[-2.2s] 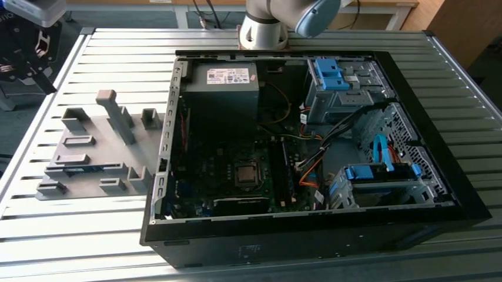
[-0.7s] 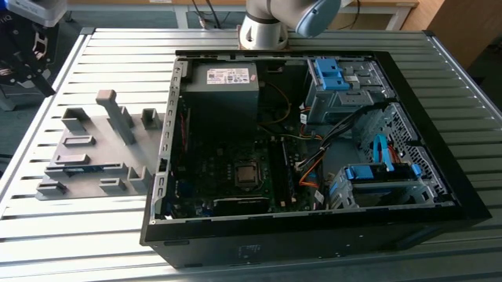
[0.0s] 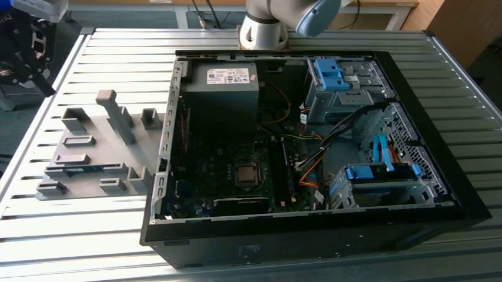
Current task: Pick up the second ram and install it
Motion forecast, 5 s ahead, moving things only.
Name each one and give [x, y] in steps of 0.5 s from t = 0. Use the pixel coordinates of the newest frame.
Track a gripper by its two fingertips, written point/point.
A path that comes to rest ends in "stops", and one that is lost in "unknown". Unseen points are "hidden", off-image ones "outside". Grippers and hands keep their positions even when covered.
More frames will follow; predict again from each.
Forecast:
gripper: [52, 98]/[51, 99] [51, 99]/[51, 99] [51, 100]/[51, 100] [51, 101]/[51, 102] [52, 103]/[52, 103] [53, 104]/[52, 104] [53, 106]/[53, 106] [54, 108]/[54, 108] [57, 106]/[53, 113] [57, 108]/[53, 116] [59, 107]/[52, 120]

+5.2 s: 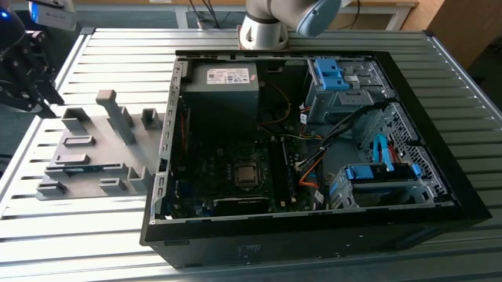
gripper: [61, 109]/[54, 122] [63, 112]/[56, 125] [64, 112]/[57, 126] [64, 113]/[57, 126] [64, 113]/[58, 126] [65, 114]/[58, 127] stops

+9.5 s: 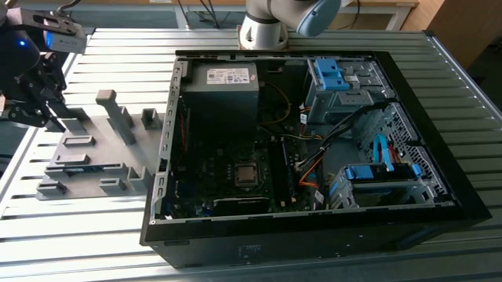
gripper: [69, 122]/[63, 135] [69, 122]/[63, 135] [70, 123]/[64, 135] [71, 123]/[64, 136] [72, 125]/[65, 137] [73, 126]/[67, 139] [74, 127]/[68, 140] [74, 128]/[68, 141] stops

